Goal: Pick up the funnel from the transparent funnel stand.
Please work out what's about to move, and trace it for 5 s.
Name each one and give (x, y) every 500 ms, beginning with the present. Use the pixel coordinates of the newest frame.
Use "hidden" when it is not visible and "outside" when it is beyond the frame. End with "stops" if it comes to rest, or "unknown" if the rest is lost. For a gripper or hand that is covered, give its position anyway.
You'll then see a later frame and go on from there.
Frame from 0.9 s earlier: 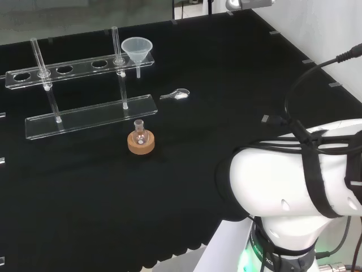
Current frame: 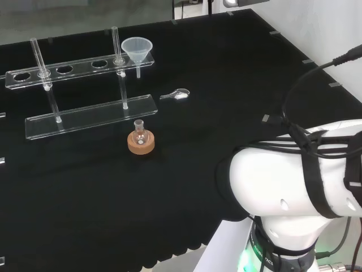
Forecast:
robot's hand: outside outside outside outside outside (144, 5) (137, 17) (133, 30) (132, 37) (131, 41) (130, 44)

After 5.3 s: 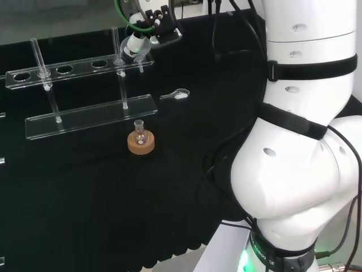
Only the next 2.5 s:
robot's hand: (130, 46) (127, 38) (125, 42) (128, 46) (132, 50) (139, 49)

